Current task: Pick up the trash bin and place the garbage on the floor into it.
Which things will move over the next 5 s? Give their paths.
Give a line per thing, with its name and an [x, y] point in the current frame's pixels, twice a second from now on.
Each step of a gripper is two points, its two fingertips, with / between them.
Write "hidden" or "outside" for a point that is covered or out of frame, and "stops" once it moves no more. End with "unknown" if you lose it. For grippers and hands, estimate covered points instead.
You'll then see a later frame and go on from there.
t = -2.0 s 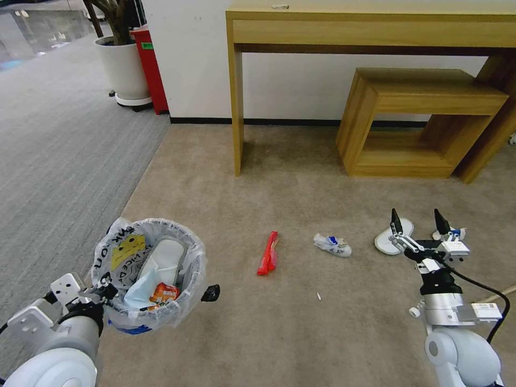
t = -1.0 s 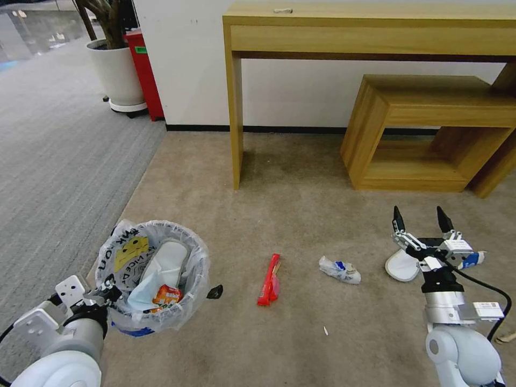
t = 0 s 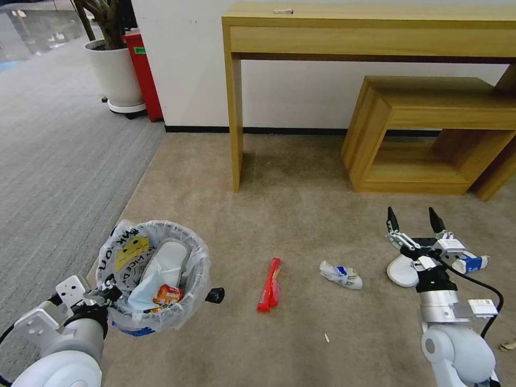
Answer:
trash bin with white plastic liner: [154, 278] [152, 281] [146, 284] [150, 285] [152, 285] [154, 286] [157, 287] [191, 293] [216, 295] [216, 293] [206, 288]
red snack wrapper: [269, 286] [269, 286] [269, 286] [269, 286] [269, 286] [269, 281] [272, 257] [261, 210] [225, 219] [197, 247] [181, 277]
robot's left gripper: [113, 278]/[113, 277] [112, 280]/[112, 280] [105, 283]/[105, 283] [110, 284]/[111, 284] [112, 284]/[112, 284] [113, 285]/[113, 285] [113, 285]/[114, 285] [155, 293]/[155, 293] [186, 292]/[186, 292] [185, 291]/[185, 290] [164, 284]/[164, 284]
robot's right gripper: [425, 211]/[385, 210] [332, 235]/[304, 239] [287, 269]/[261, 272] [284, 281]/[259, 282] [275, 289]/[257, 289] [273, 290]/[267, 290] [274, 272]/[274, 272] [262, 220]/[262, 220] [217, 232]/[217, 233] [211, 245]/[206, 255] [267, 199]/[246, 217]

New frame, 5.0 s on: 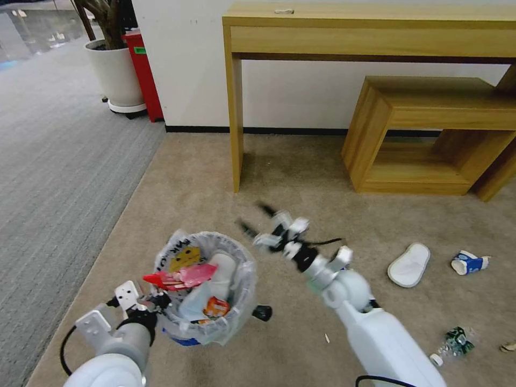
trash bin with white plastic liner: [206, 288] [184, 285] [177, 285] [181, 282] stops
red snack wrapper: [181, 277] [161, 274] [155, 275] [158, 273] stops
clear plastic bottle with green label: [454, 345] [454, 345] [454, 345] [454, 345] hidden [390, 297] [390, 298] [389, 298] [393, 305] [397, 314] [398, 318]
crumpled white and blue plastic wrapper: [341, 276] [341, 276] [341, 276] [337, 274] [314, 267] [289, 261] [288, 262] [288, 263] [288, 269] [289, 276] [289, 279]
white slipper: [409, 265] [409, 265] [409, 265] [403, 263] [374, 249] [344, 237] [344, 237] [344, 238] [345, 243] [347, 248] [347, 251]
robot's left gripper: [164, 284]/[164, 284] [145, 284]/[146, 283] stops
robot's right gripper: [267, 199]/[246, 217] [364, 196]/[331, 204] [400, 209]/[363, 212] [400, 212]/[364, 215] [403, 212]/[366, 215] [404, 213]/[367, 216] [401, 212]/[364, 215] [399, 213]/[363, 216] [398, 213]/[362, 216] [404, 219]/[368, 219] [418, 282]/[383, 270]

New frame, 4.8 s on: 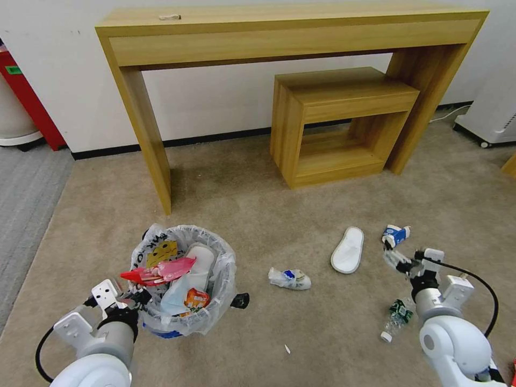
trash bin with white plastic liner: [183, 281] [182, 282] [181, 282] [181, 283] [185, 287] [202, 295] [217, 300] [220, 299] [207, 293] [185, 284] [172, 281]
red snack wrapper: [160, 272] [158, 273] [156, 273] [156, 274] [160, 277] [179, 284] [195, 288] [197, 287] [185, 282] [162, 275] [149, 272]
clear plastic bottle with green label: [398, 318] [398, 318] [398, 318] [400, 321] [387, 295] [319, 235] [261, 237] [242, 281] [224, 305] [198, 299] [188, 296]
robot's left gripper: [144, 280]/[144, 280] [142, 281]/[142, 281] [142, 282]/[142, 282] [141, 283]/[141, 283] [142, 285]/[142, 285] [165, 295]/[165, 295] [181, 296]/[181, 296] [182, 293]/[182, 293] [174, 290]/[174, 290] [150, 282]/[150, 282] [132, 279]/[132, 279]
robot's right gripper: [424, 254]/[387, 245] [412, 302]/[379, 292] [421, 318]/[388, 308] [416, 319]/[395, 313] [402, 308]/[399, 307] [322, 212]/[322, 212] [254, 241]/[254, 241] [256, 248]/[249, 257] [280, 230]/[261, 252] [375, 215]/[342, 222] [405, 227]/[370, 227]

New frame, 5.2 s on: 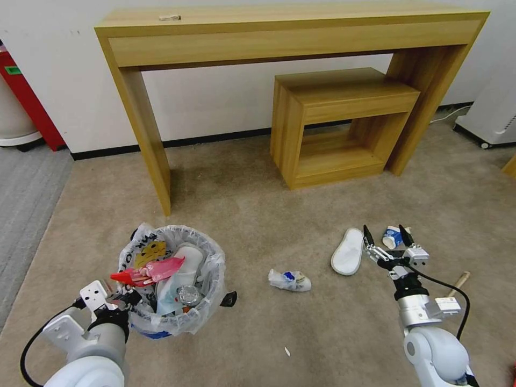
trash bin with white plastic liner: [172, 281] [179, 281] [177, 284] [175, 285] [173, 285] [172, 284] [173, 284] [180, 286] [188, 288] [197, 287] [201, 286]
red snack wrapper: [148, 272] [156, 272] [154, 275] [153, 277] [151, 276] [150, 275] [150, 275] [157, 277] [165, 279] [173, 279] [177, 279]
clear plastic bottle with green label: [188, 296] [195, 297] [193, 299] [191, 300] [189, 299] [188, 298] [189, 299] [196, 301] [203, 302] [212, 302] [216, 303]
crumpled white and blue plastic wrapper: [289, 281] [283, 312] [284, 316] [284, 314] [284, 314] [287, 314] [290, 306] [263, 271] [236, 242] [206, 263] [195, 277]
white slipper: [347, 252] [347, 278] stops
robot's left gripper: [132, 280]/[133, 280] [140, 282]/[140, 281] [137, 284]/[137, 284] [134, 285]/[134, 285] [135, 285]/[135, 285] [134, 284]/[134, 284] [132, 284]/[133, 284] [135, 286]/[135, 285] [153, 287]/[153, 287] [163, 285]/[163, 285] [163, 284]/[163, 284]
robot's right gripper: [400, 227]/[365, 228] [399, 227]/[363, 228] [355, 237]/[326, 247] [324, 270]/[308, 293] [302, 293]/[290, 318] [301, 303]/[293, 318] [303, 302]/[302, 304] [288, 260]/[288, 260] [256, 234]/[255, 234] [219, 255]/[219, 255] [221, 255]/[219, 261]

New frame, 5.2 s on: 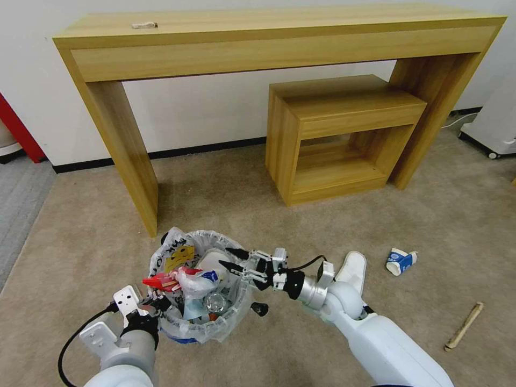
trash bin with white plastic liner: [201, 286] [188, 282] [185, 279] [184, 280] [184, 281] [183, 281] [183, 281] [182, 281] [181, 281] stops
red snack wrapper: [176, 279] [163, 276] [160, 273] [159, 274] [158, 274] [157, 275] [157, 275] [156, 274] [154, 274] stops
clear plastic bottle with green label: [215, 303] [203, 298] [200, 297] [199, 298] [198, 299] [198, 299] [197, 299] [197, 298] [196, 298] stops
crumpled white and blue plastic wrapper: [198, 282] [184, 279] [182, 277] [181, 278] [180, 278] [180, 279] [180, 279] [179, 278] [178, 278] [176, 279] [174, 280]
white slipper: [348, 280] [348, 280] [348, 280] [348, 280] [324, 274] [294, 266] [269, 260] [265, 260] [262, 264] [262, 283] [263, 301]
robot's left gripper: [162, 284]/[162, 284] [149, 282]/[149, 282] [147, 279]/[148, 278] [146, 279]/[146, 279] [145, 281]/[145, 280] [145, 281]/[145, 281] [144, 281]/[144, 281] [142, 280]/[142, 280] [142, 280]/[143, 280] [142, 281]/[143, 280] [136, 281]/[136, 280]
robot's right gripper: [229, 250]/[223, 263] [330, 191]/[302, 203] [431, 206]/[388, 210] [441, 211]/[397, 213] [439, 210]/[395, 213] [440, 210]/[397, 212] [437, 210]/[394, 213] [431, 210]/[388, 213] [433, 210]/[390, 213] [432, 210]/[390, 213] [421, 213]/[380, 216]

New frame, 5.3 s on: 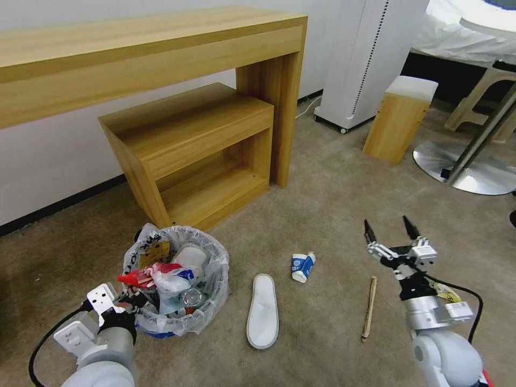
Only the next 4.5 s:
trash bin with white plastic liner: [176, 281] [174, 283] [172, 286] [171, 289] [169, 289] [170, 289] [170, 289] [170, 290] [174, 291] [188, 296]
red snack wrapper: [150, 275] [149, 277] [148, 279] [147, 282] [145, 283] [146, 283] [146, 282] [145, 283] [150, 285] [165, 289]
clear plastic bottle with green label: [191, 298] [189, 301] [187, 303] [187, 305] [185, 306] [186, 305] [186, 305] [185, 306] [189, 308] [202, 312]
crumpled white and blue plastic wrapper: [173, 281] [171, 283] [169, 285] [169, 288] [166, 289] [168, 288] [167, 288] [166, 289] [171, 291] [185, 295]
white slipper: [263, 312] [263, 312] [263, 312] [263, 312] [261, 313] [259, 314] [258, 314] [258, 313] [265, 290] [273, 217]
robot's left gripper: [137, 281]/[137, 281] [136, 283]/[137, 283] [133, 285]/[133, 285] [132, 289]/[132, 289] [130, 290]/[130, 290] [131, 290]/[132, 289] [132, 289]/[132, 289] [130, 290]/[131, 289] [132, 291]/[132, 291] [159, 296]/[159, 296]
robot's right gripper: [405, 219]/[366, 223] [329, 265]/[303, 264] [300, 293]/[275, 287] [283, 299]/[259, 295] [273, 307]/[249, 304] [270, 314]/[253, 313] [270, 319]/[253, 319] [261, 319]/[257, 319] [267, 305]/[267, 305] [270, 229]/[270, 229]

